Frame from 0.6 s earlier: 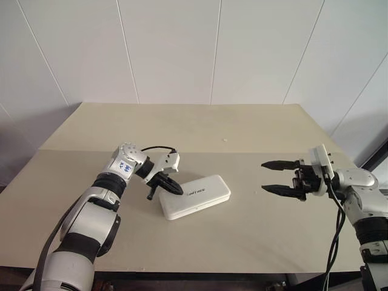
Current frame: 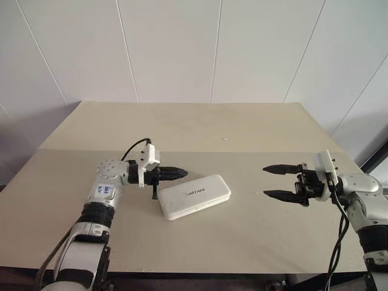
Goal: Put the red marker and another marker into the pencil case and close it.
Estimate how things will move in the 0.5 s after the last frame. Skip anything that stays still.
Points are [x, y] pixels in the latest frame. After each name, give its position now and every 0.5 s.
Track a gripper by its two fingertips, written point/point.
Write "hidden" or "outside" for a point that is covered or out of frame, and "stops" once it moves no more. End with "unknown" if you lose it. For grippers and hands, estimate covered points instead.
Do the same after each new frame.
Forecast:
left gripper: [188, 173]/[186, 176] [154, 171]/[158, 199]

